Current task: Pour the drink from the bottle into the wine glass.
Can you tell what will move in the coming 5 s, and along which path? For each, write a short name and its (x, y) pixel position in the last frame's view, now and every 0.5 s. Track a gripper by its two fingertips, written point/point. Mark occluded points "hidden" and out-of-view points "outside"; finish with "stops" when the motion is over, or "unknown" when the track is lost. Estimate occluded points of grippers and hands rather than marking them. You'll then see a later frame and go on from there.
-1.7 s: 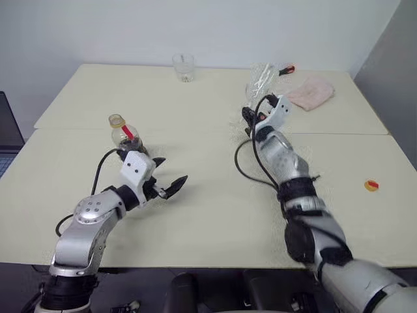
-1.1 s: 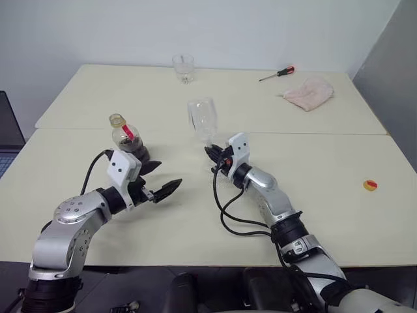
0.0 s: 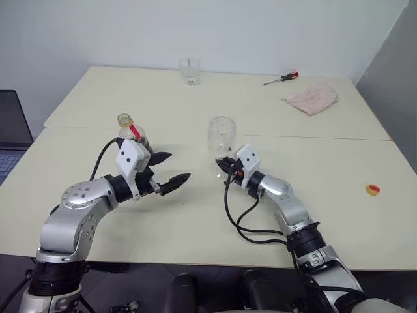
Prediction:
plastic drink bottle: (134, 140) (134, 140) (134, 140) (134, 140) (134, 140) (134, 140) (135, 138) (137, 134) (154, 114) (182, 81) (196, 94)
left gripper: (172, 154)/(191, 173) (164, 153)/(185, 169) (156, 152)/(179, 164) (130, 166)/(159, 170) (116, 157)/(147, 161) (117, 147)/(148, 151) (126, 137)/(156, 140) (131, 132)/(159, 134) (146, 114)/(170, 117) (175, 80)/(198, 90) (191, 85)/(206, 101)
right gripper: (222, 157)/(215, 159) (242, 157)/(230, 167) (262, 157)/(246, 175) (282, 117)/(269, 144) (267, 103)/(258, 134) (262, 103)/(255, 136) (260, 108)/(252, 140) (262, 110)/(254, 142) (275, 111)/(263, 142) (291, 120)/(272, 149) (293, 139)/(272, 169)

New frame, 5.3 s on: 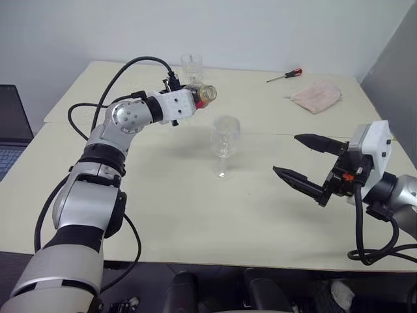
left gripper: (192, 85)/(204, 104) (198, 86)/(203, 107) (205, 85)/(205, 107) (206, 85)/(204, 107) (205, 82)/(202, 106) (205, 81)/(201, 105) (204, 82)/(200, 105) (205, 83)/(201, 107) (206, 80)/(200, 105) (205, 78)/(198, 102) (194, 77)/(195, 97)

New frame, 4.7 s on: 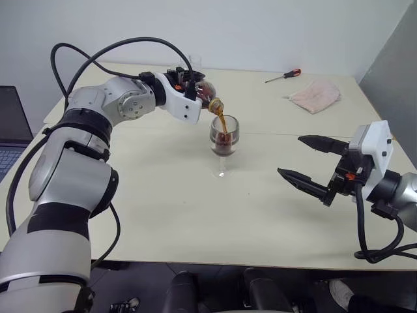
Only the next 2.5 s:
plastic drink bottle: (200, 93) (188, 88) (175, 83) (154, 110) (142, 128) (145, 133)
left gripper: (205, 76)/(197, 100) (187, 78)/(193, 96) (168, 81)/(189, 91) (144, 110)/(169, 113) (132, 125)/(157, 125) (132, 128)/(162, 130)
right gripper: (298, 138)/(278, 170) (296, 132)/(276, 164) (295, 126)/(275, 159) (286, 118)/(268, 153) (278, 118)/(263, 154) (278, 117)/(263, 153)

